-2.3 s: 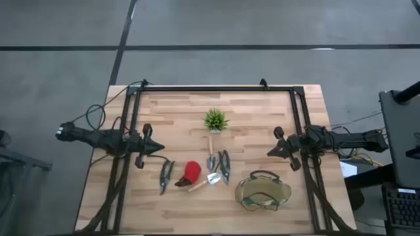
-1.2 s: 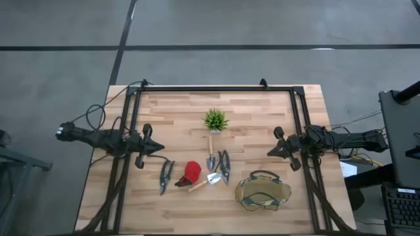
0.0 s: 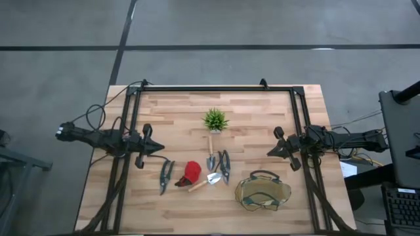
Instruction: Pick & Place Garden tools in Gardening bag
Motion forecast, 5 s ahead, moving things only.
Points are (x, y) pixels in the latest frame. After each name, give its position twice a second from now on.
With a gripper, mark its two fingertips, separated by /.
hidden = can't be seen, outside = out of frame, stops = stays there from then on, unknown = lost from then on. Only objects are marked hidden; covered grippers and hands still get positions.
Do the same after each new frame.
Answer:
robot's left gripper: (165, 148)/(165, 148) (165, 147)/(165, 148) (166, 150)/(166, 151) (168, 144)/(168, 145) (169, 139)/(170, 140) (173, 141)/(173, 146) (186, 148)/(188, 158) (193, 153)/(195, 163) (191, 156)/(194, 165) (190, 159)/(194, 168) (194, 165)/(194, 166)

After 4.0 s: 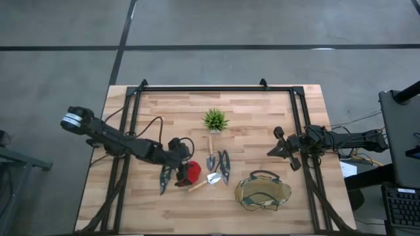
red gardening glove: (190, 174) (194, 173) (198, 171) (201, 171) (204, 172) (207, 173) (220, 179) (233, 185) (247, 187) (256, 184) (257, 183)
robot's left gripper: (191, 156)/(194, 165) (190, 159)/(194, 168) (194, 165)/(194, 166) (203, 164)/(203, 165) (205, 165)/(205, 165) (208, 166)/(208, 167) (210, 169)/(210, 170) (223, 177)/(223, 177) (245, 181)/(245, 181) (255, 176)/(255, 177) (255, 177)/(255, 178)

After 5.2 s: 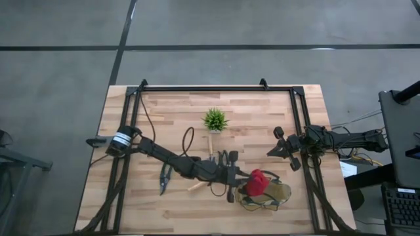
robot's left gripper: (255, 178)/(255, 179) (255, 175)/(254, 183) (240, 180)/(238, 190) (218, 170)/(219, 178) (197, 152)/(200, 159) (165, 148)/(169, 154) (157, 153)/(158, 158) (152, 152)/(153, 157) (151, 152)/(152, 156) (152, 154)/(152, 157) (153, 156)/(154, 156)

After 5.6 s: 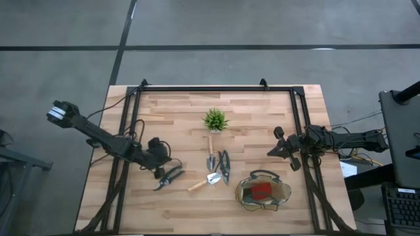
dark pruning shears: (169, 178) (170, 178) (175, 182) (182, 183) (192, 183) (199, 183) (206, 181) (213, 180) (216, 178) (222, 180) (235, 181)
robot's left gripper: (171, 160)/(171, 160) (178, 162)/(178, 162) (187, 168)/(187, 168) (195, 172)/(195, 172) (197, 171)/(197, 171) (201, 172)/(201, 172) (206, 176)/(206, 176) (210, 174)/(210, 174) (211, 174)/(211, 174) (220, 174)/(220, 174) (236, 179)/(236, 179)

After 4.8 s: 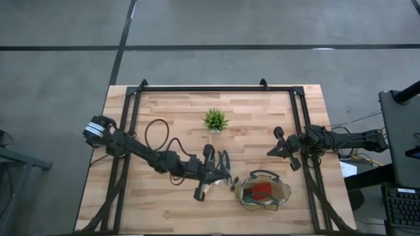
dark pruning shears: (232, 181) (239, 182) (244, 183) (246, 186) (247, 188) (245, 191) (245, 191) (243, 189) (239, 188) (226, 191) (218, 194)
wide trowel with wooden handle: (211, 185) (211, 185) (211, 185) (211, 185) (211, 185) (211, 185) (211, 185) (211, 185) (211, 185) (207, 185) (203, 185)
robot's left gripper: (230, 176)/(230, 176) (242, 175)/(242, 175) (243, 175)/(243, 175) (248, 178)/(248, 178) (249, 179)/(249, 179) (249, 183)/(249, 183) (247, 182)/(247, 182) (245, 186)/(245, 186) (244, 180)/(244, 180) (249, 183)/(248, 183) (232, 180)/(232, 180)

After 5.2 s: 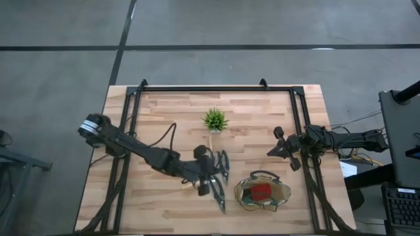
dark pruning shears: (218, 193) (218, 193) (218, 193) (219, 194) (222, 190) (227, 185) (232, 187) (236, 188) (241, 190) stops
robot's left gripper: (220, 170)/(220, 172) (205, 166)/(206, 176) (210, 172)/(209, 182) (210, 176)/(210, 178) (216, 175)/(216, 175) (225, 180)/(225, 180) (231, 181)/(231, 181) (238, 182)/(238, 182) (243, 182)/(243, 182) stops

